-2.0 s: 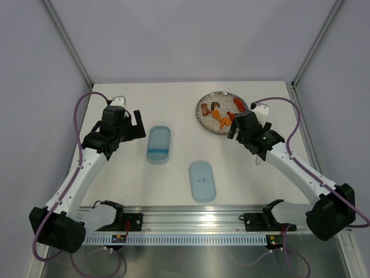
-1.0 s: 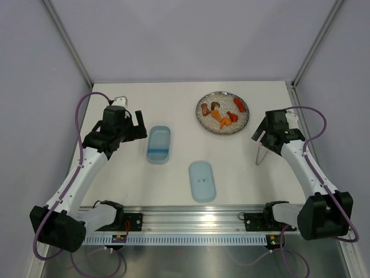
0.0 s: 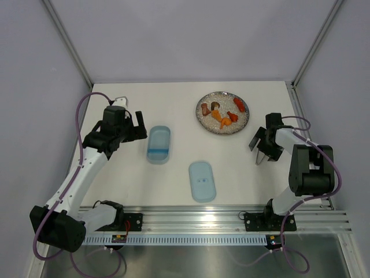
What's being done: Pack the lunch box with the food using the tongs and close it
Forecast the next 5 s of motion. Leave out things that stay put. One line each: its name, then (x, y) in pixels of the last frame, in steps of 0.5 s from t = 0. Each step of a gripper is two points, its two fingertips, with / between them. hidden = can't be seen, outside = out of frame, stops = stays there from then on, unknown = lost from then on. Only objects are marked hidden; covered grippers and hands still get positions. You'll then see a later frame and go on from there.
metal tongs with pink tips: (264, 148) (264, 148) (263, 147) (261, 148) (259, 138) (249, 136) (246, 126) (246, 124) (246, 122) (246, 118) (245, 116)
robot's right gripper: (253, 150)/(268, 159) (254, 148)/(266, 155) (254, 148)/(265, 155) (256, 151)/(261, 153) (256, 140)/(260, 142) (246, 141)/(249, 142) (245, 130)/(248, 130) (245, 132)/(248, 132) (245, 129)/(250, 129) (245, 125)/(250, 125) (243, 122)/(250, 122)

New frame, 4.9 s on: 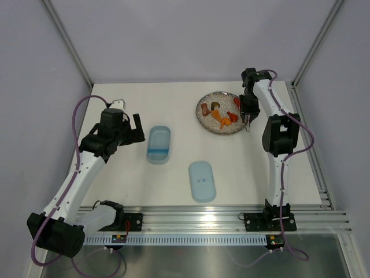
metal tongs with pink tips: (246, 116) (245, 115) (243, 115) (243, 114) (242, 115) (242, 116) (238, 116) (237, 120) (237, 123) (234, 125) (230, 128)
blue lunch box: (158, 145) (158, 145) (158, 145) (158, 145) (158, 145) (158, 145) (158, 145) (158, 145) (169, 142) (178, 137) (179, 136)
red sausage: (239, 104) (239, 104) (239, 104) (239, 104) (239, 107) (238, 110) (234, 108) (232, 112) (232, 115) (229, 117) (225, 119)
robot's left gripper: (122, 137)/(143, 134) (121, 138)/(142, 134) (121, 138)/(142, 134) (121, 138)/(142, 134) (121, 138)/(142, 134) (127, 139)/(147, 135) (132, 142)/(149, 134) (142, 147)/(158, 138) (161, 149)/(176, 140) (173, 149)/(188, 141) (163, 119)/(177, 110)
robot's right gripper: (244, 122)/(250, 122) (242, 122)/(249, 122) (241, 121)/(248, 121) (241, 120)/(247, 120) (241, 121)/(246, 121) (241, 123)/(246, 123) (237, 122)/(242, 122) (235, 128)/(240, 127) (236, 129)/(241, 129) (232, 132)/(237, 132) (229, 134)/(235, 134)

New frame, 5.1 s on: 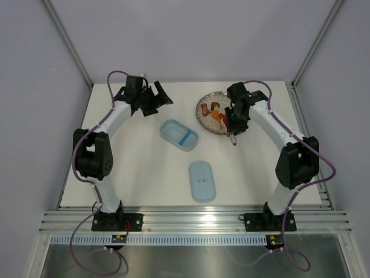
metal tongs with pink tips: (230, 129) (221, 131) (213, 135) (206, 142) (202, 145) (200, 147) (199, 151) stops
blue lunch box: (179, 136) (180, 136) (185, 141) stops
red sausage: (224, 120) (216, 122) (210, 125) (205, 132) (202, 136) (201, 137) (199, 140) (201, 141) (202, 142) (200, 143) (199, 144)
robot's left gripper: (159, 112)/(173, 103) (162, 123)/(173, 112) (169, 135)/(180, 124) (166, 137)/(178, 127) (159, 136)/(172, 127) stops
robot's right gripper: (228, 135)/(234, 135) (222, 137)/(227, 137) (211, 141)/(216, 142) (202, 146)/(207, 147) (200, 152)/(205, 154) (198, 153)/(203, 155) (195, 157)/(200, 159) (199, 158)/(204, 160) (199, 158)/(204, 160) stops

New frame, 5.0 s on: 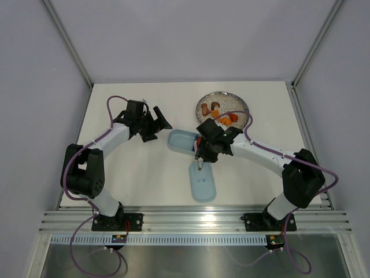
metal tongs with pink tips: (201, 152) (202, 142) (219, 130) (231, 128) (226, 126) (225, 123) (224, 124) (224, 123) (226, 120) (228, 121) (230, 125)
robot's left gripper: (157, 137)/(171, 127) (157, 137)/(171, 128) (153, 139)/(168, 130) (150, 137)/(165, 129) stops
robot's right gripper: (196, 157)/(203, 160) (197, 149)/(202, 151) (219, 131)/(223, 133) (227, 137)/(230, 138) (222, 137)/(226, 138) (220, 133)/(225, 135) (221, 134)/(226, 135) (221, 134)/(226, 134) (224, 127)/(228, 128) (225, 127)/(229, 128) (228, 134)/(232, 135)

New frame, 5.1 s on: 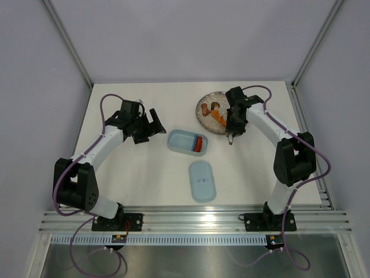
metal tongs with pink tips: (231, 127) (230, 128) (229, 128) (228, 127) (227, 127) (228, 126) (228, 126) (217, 130) (200, 139) (194, 145) (191, 145)
orange shrimp: (225, 121) (225, 121) hidden hidden hidden hidden (226, 119) (214, 123) (195, 132) (189, 139) (186, 141)
robot's left gripper: (149, 139)/(165, 131) (149, 139)/(165, 131) (149, 139)/(165, 131) (149, 140)/(165, 132) (149, 140)/(165, 132) (149, 140)/(165, 132) (149, 140)/(165, 132) (149, 140)/(165, 132) (141, 139)/(157, 129) stops
robot's right gripper: (228, 135)/(233, 136) (227, 138)/(234, 139) (225, 137)/(233, 138) (224, 135)/(232, 136) (224, 133)/(231, 134) (225, 133)/(231, 134) (225, 131)/(231, 132) (219, 130)/(226, 130) (196, 144)/(203, 143) (194, 149)/(200, 148) (190, 149)/(197, 147)

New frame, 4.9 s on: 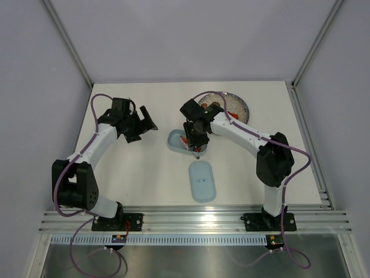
metal tongs with pink tips: (191, 145) (191, 145) (188, 138) (200, 126) (206, 123) (216, 125) (236, 144) (239, 162) (237, 165) (235, 167) (234, 167)
robot's right gripper: (190, 149)/(197, 147) (189, 147)/(196, 145) (187, 138)/(195, 136) (195, 124)/(203, 124) (206, 122)/(213, 121) (211, 120)/(218, 120) (235, 143)/(242, 144) (235, 163)/(241, 166) (231, 170)/(238, 173) (229, 169)/(239, 172) (227, 167)/(238, 171)

